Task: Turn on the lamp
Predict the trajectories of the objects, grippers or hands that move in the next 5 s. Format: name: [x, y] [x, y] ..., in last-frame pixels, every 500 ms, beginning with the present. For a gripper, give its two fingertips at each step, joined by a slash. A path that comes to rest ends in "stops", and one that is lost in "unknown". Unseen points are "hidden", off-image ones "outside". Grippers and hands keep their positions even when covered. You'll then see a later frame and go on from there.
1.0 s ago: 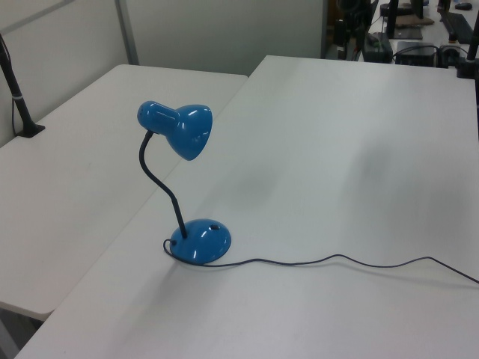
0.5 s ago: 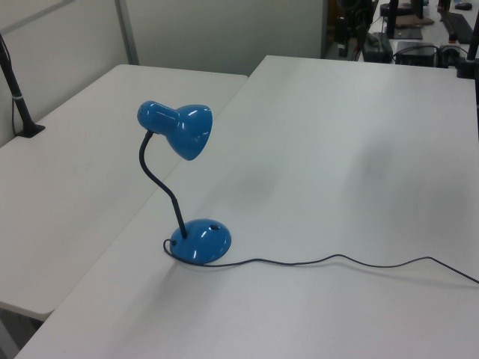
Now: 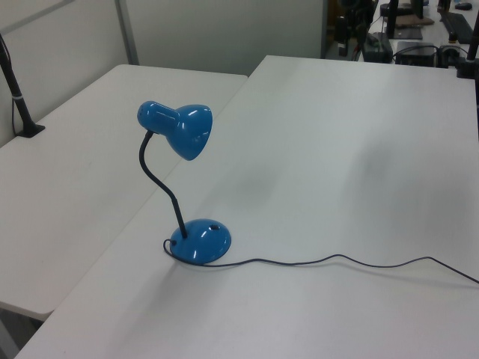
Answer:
gripper: [363, 44]/[345, 57] [363, 44]/[345, 57] [364, 42]/[346, 56] [363, 44]/[345, 57] [346, 65]/[333, 78] [310, 92]/[310, 92] [265, 127]/[265, 127] [244, 174]/[244, 174] [234, 212]/[234, 212] [218, 218]/[219, 219] [208, 224]/[208, 224]

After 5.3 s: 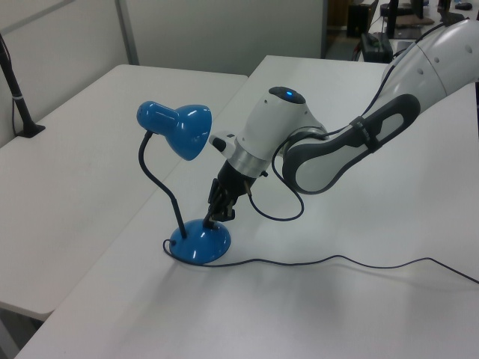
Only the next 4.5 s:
gripper: [206, 225]/[206, 225] [205, 225]/[205, 225] [204, 222]/[204, 222] [207, 221]/[207, 221] [208, 222]/[208, 223] [209, 224]/[209, 225] [209, 223]/[209, 223] [242, 186]/[242, 186] [314, 127]/[314, 127] [362, 76]/[355, 89]

